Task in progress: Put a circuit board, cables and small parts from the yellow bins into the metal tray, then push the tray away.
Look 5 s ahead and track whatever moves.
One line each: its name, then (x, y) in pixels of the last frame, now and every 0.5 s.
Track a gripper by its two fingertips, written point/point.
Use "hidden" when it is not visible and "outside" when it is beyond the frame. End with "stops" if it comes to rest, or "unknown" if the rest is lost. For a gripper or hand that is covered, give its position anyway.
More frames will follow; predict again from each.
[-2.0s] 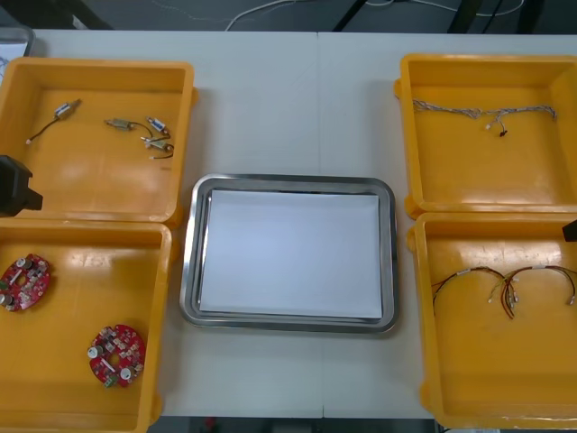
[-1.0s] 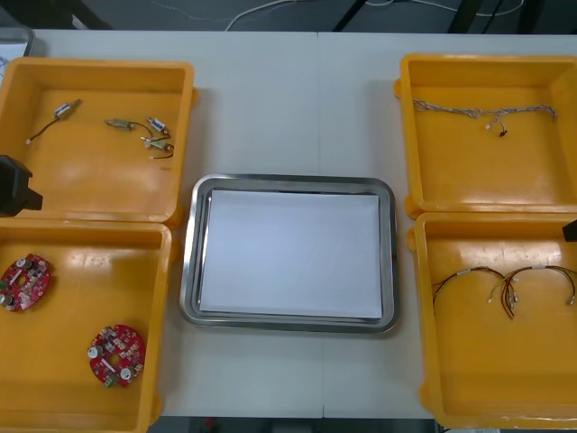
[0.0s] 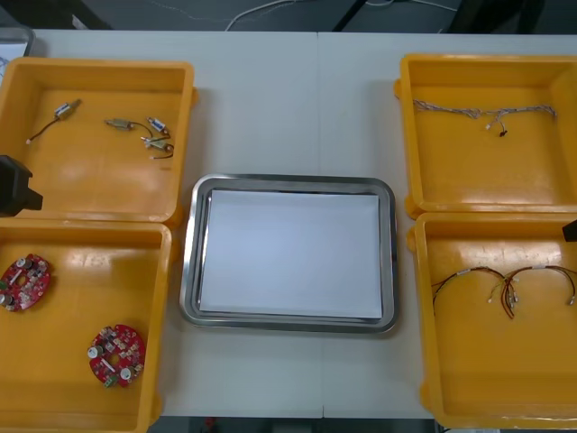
left gripper: (42, 197)/(41, 208) (42, 197)/(41, 208) (42, 197)/(41, 208) (42, 197)/(41, 208) (42, 197)/(41, 208) (48, 204)/(46, 216) (54, 211)/(51, 223) (43, 240)/(39, 251) (42, 293)/(37, 305) (48, 332)/(41, 343) (70, 358)/(64, 368)
right gripper: (563, 228)/(566, 241) (563, 228)/(566, 241) (563, 228)/(566, 241) (563, 228)/(566, 241) (563, 228)/(566, 241) (563, 226)/(566, 239) (563, 224)/(566, 236) outside outside (566, 245)/(572, 251) (570, 249)/(575, 254)

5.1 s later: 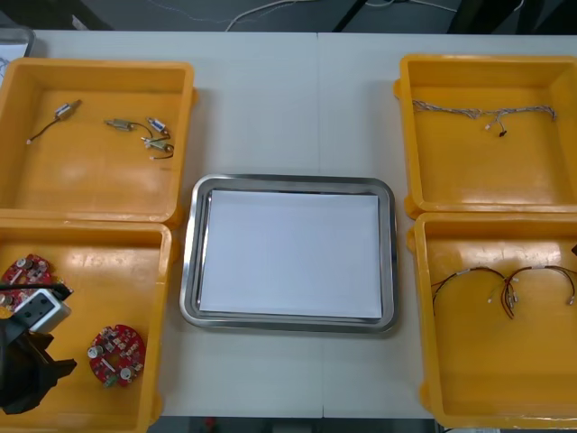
red, black and yellow cable: (539, 283) (539, 283) (539, 283) (539, 283) (539, 284) (539, 285) (539, 287) (540, 290) (538, 296) (537, 309) (535, 323)
left gripper: (76, 363)/(69, 373) (94, 381)/(87, 390) (109, 390)/(102, 400) (118, 394)/(110, 403) (117, 393)/(109, 402) (110, 389)/(103, 399) (97, 373)/(91, 383) (91, 353)/(85, 363) (103, 353)/(98, 363) (109, 350)/(104, 361) (115, 347)/(109, 358)
right gripper: (572, 250)/(575, 255) outside (561, 265)/(562, 276) (555, 272)/(555, 283) (551, 277)/(551, 289) (549, 280)/(549, 292) (550, 282)/(550, 294) (550, 282)/(550, 294) (541, 290)/(542, 303) (533, 312)/(535, 325) (534, 327)/(536, 340)

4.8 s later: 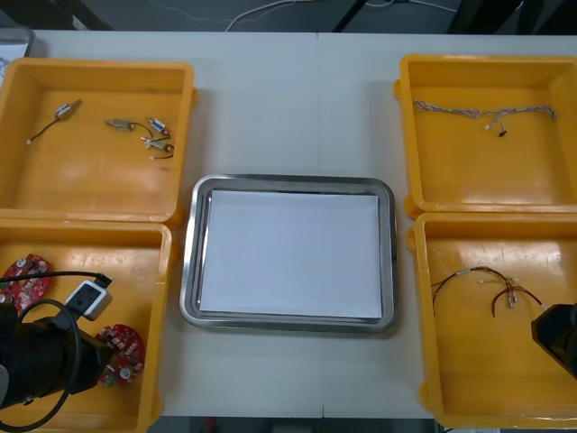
round red circuit board: (116, 355) (111, 350) (100, 339) (89, 327) (70, 323) (75, 312) (79, 314) stops
left gripper: (116, 349)/(110, 360) (112, 343)/(106, 354) (98, 337)/(94, 349) (85, 332)/(82, 344) (65, 331)/(62, 342) (72, 318)/(68, 330) (56, 327)/(51, 337) (67, 336)/(62, 346) (78, 345)/(73, 355) (87, 350)/(82, 361) (92, 342)/(88, 354)
right gripper: (532, 324)/(534, 336) (536, 332)/(538, 345) (544, 319)/(545, 332) (551, 307)/(552, 318) (563, 309)/(568, 321) (563, 312)/(569, 324) (545, 314)/(552, 326) (541, 317)/(546, 330) (537, 319)/(540, 333) (536, 320)/(538, 335) (549, 315)/(551, 328)

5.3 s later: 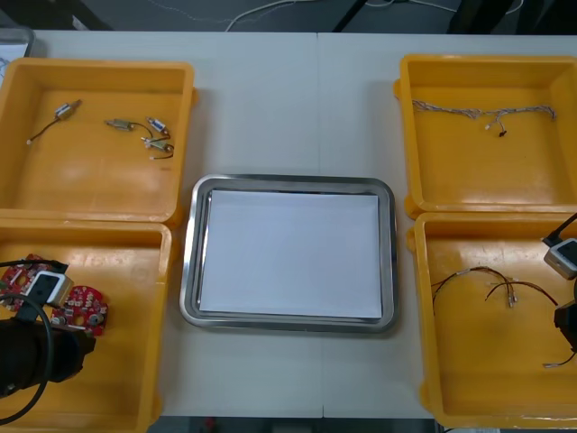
round red circuit board: (79, 314) (79, 314) (79, 314) (80, 314) (75, 308) (59, 294) (48, 272) (50, 238) (100, 243) (162, 252) (195, 250)
red, black and yellow cable: (547, 316) (555, 307) (540, 270) (522, 239) (500, 232) (493, 230) stops
left gripper: (95, 337)/(92, 350) (98, 336)/(96, 352) (99, 331)/(98, 349) (100, 327)/(99, 345) (94, 325)/(93, 336) (78, 313)/(76, 323) (67, 293)/(66, 303) (71, 257)/(69, 268) (125, 254)/(123, 265) (190, 257)/(188, 268) (224, 258)/(222, 269)
right gripper: (556, 311)/(558, 324) (570, 305)/(573, 316) (555, 267)/(560, 277) (538, 235)/(544, 244) (516, 228)/(522, 237) (509, 226)/(516, 235) stops

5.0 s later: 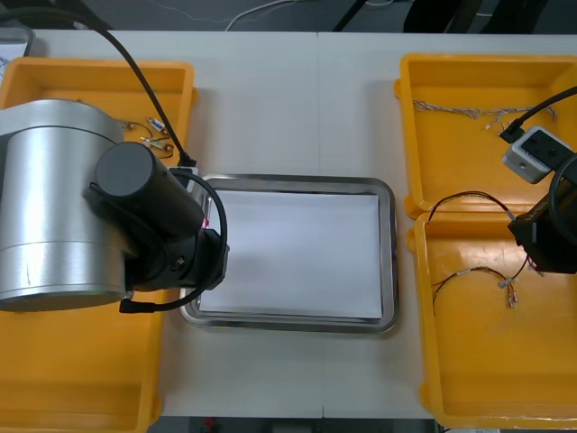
round red circuit board: (195, 250) hidden hidden hidden hidden hidden (228, 272) stops
red, black and yellow cable: (493, 230) (493, 230) (493, 230) (493, 230) (493, 230) (491, 232) (479, 243) (419, 259) (371, 289) (347, 293) (328, 297)
left gripper: (224, 258)/(222, 269) (242, 268)/(240, 279) (249, 275)/(247, 286) (251, 281)/(249, 292) (253, 279)/(251, 295) (251, 266)/(248, 289) (234, 221)/(228, 247) (160, 165)/(154, 196) (105, 131)/(104, 163) (103, 122)/(104, 151) (103, 117)/(105, 141)
right gripper: (509, 226)/(516, 235) (509, 226)/(516, 235) (509, 226)/(516, 235) (509, 226)/(516, 235) (509, 226)/(516, 235) (507, 227)/(513, 236) (494, 235)/(500, 244) (434, 249)/(438, 258) (386, 278)/(386, 288) (354, 282)/(354, 292) (329, 286)/(329, 296)

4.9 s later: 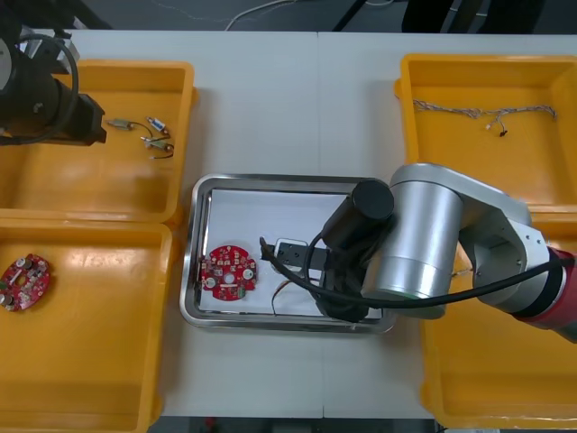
red, black and yellow cable: (328, 297) (329, 296) (330, 295) (330, 289) (328, 282) stops
left gripper: (101, 115)/(104, 141) (112, 121)/(109, 144) (122, 127)/(114, 148) (131, 133)/(118, 152) (136, 136)/(122, 153) (140, 132)/(127, 149) (145, 131)/(131, 149) (155, 136)/(141, 153) (166, 141)/(151, 157) (167, 145)/(156, 159) (165, 147)/(158, 156)
right gripper: (329, 286)/(329, 296) (329, 285)/(329, 294) (329, 283)/(328, 293) (329, 279)/(327, 294) (343, 252)/(339, 274) (385, 201)/(385, 218) (432, 160)/(438, 172) (470, 133)/(475, 144) (508, 106)/(511, 116) (531, 100)/(534, 113) (503, 106)/(505, 120)

